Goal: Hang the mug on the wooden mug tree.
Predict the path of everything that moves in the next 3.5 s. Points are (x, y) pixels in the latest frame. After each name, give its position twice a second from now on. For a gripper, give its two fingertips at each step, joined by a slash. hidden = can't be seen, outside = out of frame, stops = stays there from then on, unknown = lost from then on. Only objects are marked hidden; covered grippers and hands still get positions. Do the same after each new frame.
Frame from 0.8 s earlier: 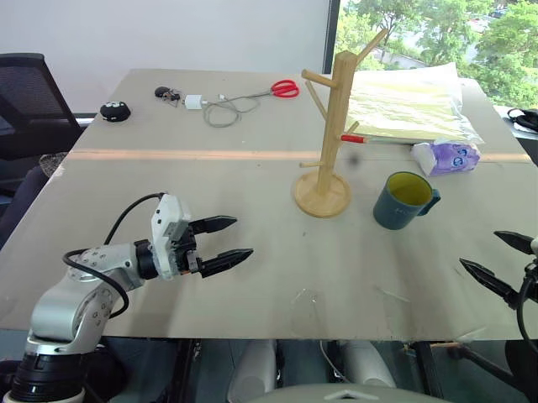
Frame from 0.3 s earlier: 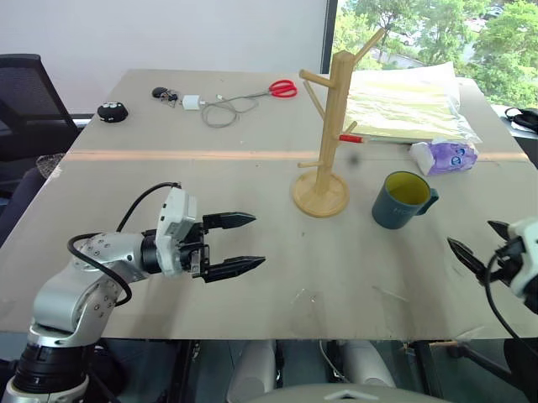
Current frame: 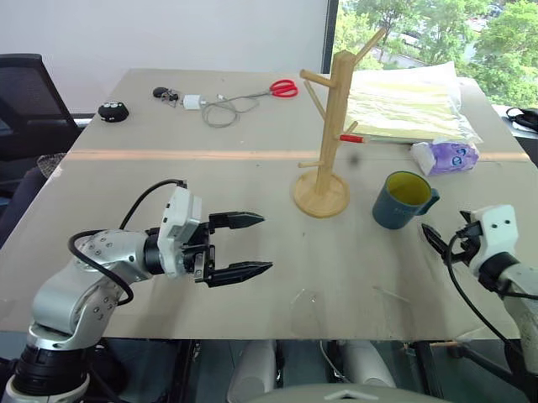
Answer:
blue mug with yellow interior: (403, 201) (402, 200) (406, 203) (379, 177) (360, 160) (341, 160) (345, 169) (347, 175)
left gripper: (265, 219)/(273, 264) (270, 225)/(278, 275) (259, 208)/(275, 255) (240, 197)/(253, 241) (231, 202)/(244, 244) (232, 200)/(247, 241) (228, 203)/(244, 243) (216, 215)/(234, 247)
right gripper: (460, 211)/(421, 223) (434, 200)/(420, 208) (431, 191)/(424, 199) (400, 148)/(396, 158) (379, 127)/(376, 137) (359, 129)/(356, 138) (377, 141)/(366, 161) (414, 165)/(397, 192)

